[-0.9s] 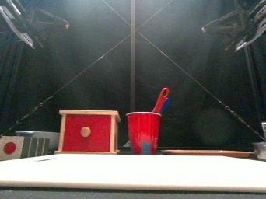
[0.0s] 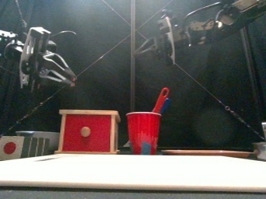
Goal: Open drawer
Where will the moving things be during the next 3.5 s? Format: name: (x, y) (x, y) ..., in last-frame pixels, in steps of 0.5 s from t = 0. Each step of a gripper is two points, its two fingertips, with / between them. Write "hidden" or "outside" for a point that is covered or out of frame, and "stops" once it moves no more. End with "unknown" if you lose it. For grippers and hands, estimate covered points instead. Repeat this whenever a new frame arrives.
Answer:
red drawer with wooden knob: (87, 133) (87, 133) (87, 133) (87, 133) (85, 133) (83, 133) (78, 132) (76, 132)
left gripper: (76, 79)/(74, 85) (87, 101)/(73, 116) (95, 118)/(77, 134) (92, 129)/(81, 139) (90, 131)/(80, 138) (87, 130)/(77, 138) (81, 129)/(69, 139) (81, 128)/(65, 141)
right gripper: (134, 53)/(136, 55) (110, 96)/(111, 99) (103, 109)/(105, 111) stops

